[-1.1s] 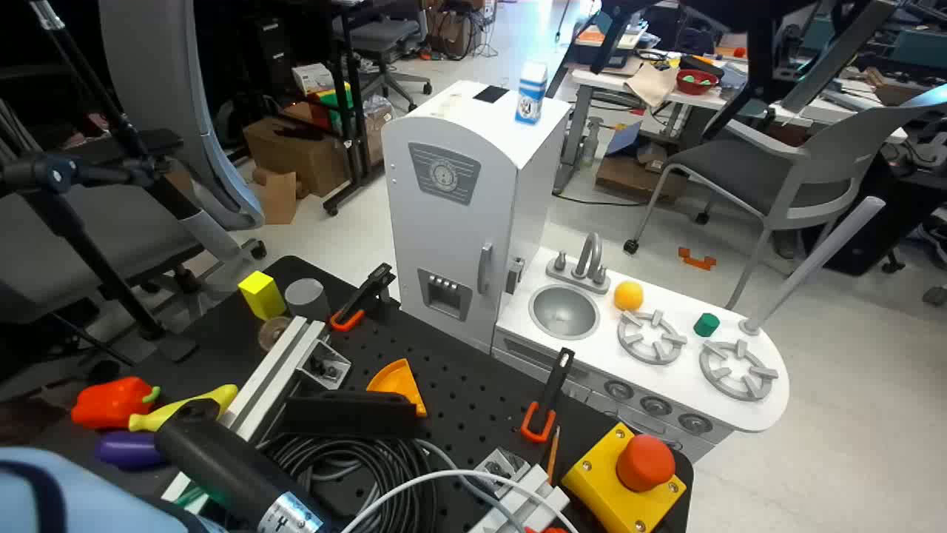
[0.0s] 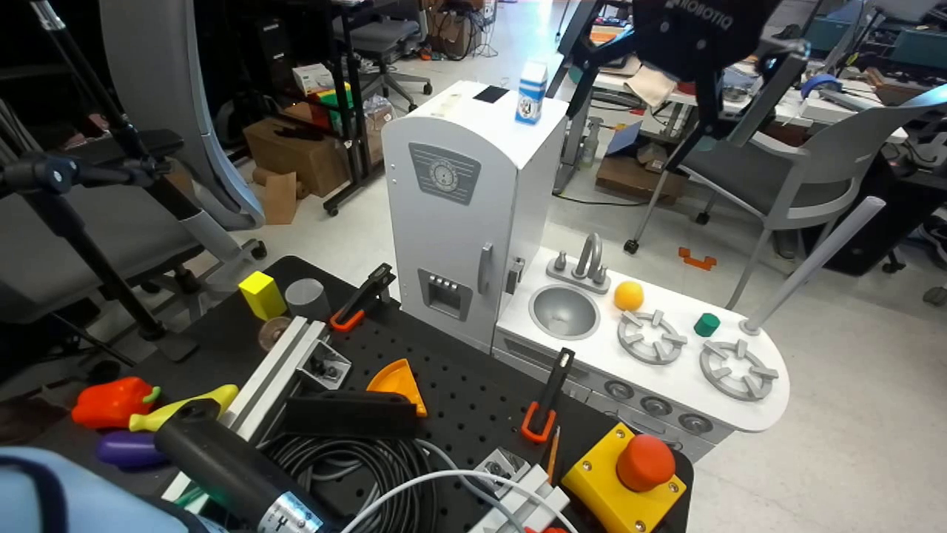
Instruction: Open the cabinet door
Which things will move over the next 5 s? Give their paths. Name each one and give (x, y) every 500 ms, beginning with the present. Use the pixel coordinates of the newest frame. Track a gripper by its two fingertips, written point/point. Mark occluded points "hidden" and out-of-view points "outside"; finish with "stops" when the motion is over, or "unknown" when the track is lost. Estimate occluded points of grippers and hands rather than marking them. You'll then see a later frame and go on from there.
white toy fridge cabinet door: (448, 231) (448, 231) (448, 231) (448, 231) (448, 231) (445, 232) (433, 234) (414, 232) (391, 225) (362, 217) (362, 217)
gripper: (662, 159)/(575, 113) (618, 167)/(550, 141) (591, 154)/(532, 138) (592, 159)/(536, 151) (591, 146)/(535, 143) (561, 157)/(507, 153) (522, 183)/(468, 172) (510, 195)/(456, 183) (474, 206)/(418, 193) (455, 203)/(400, 195) (462, 202)/(404, 197)

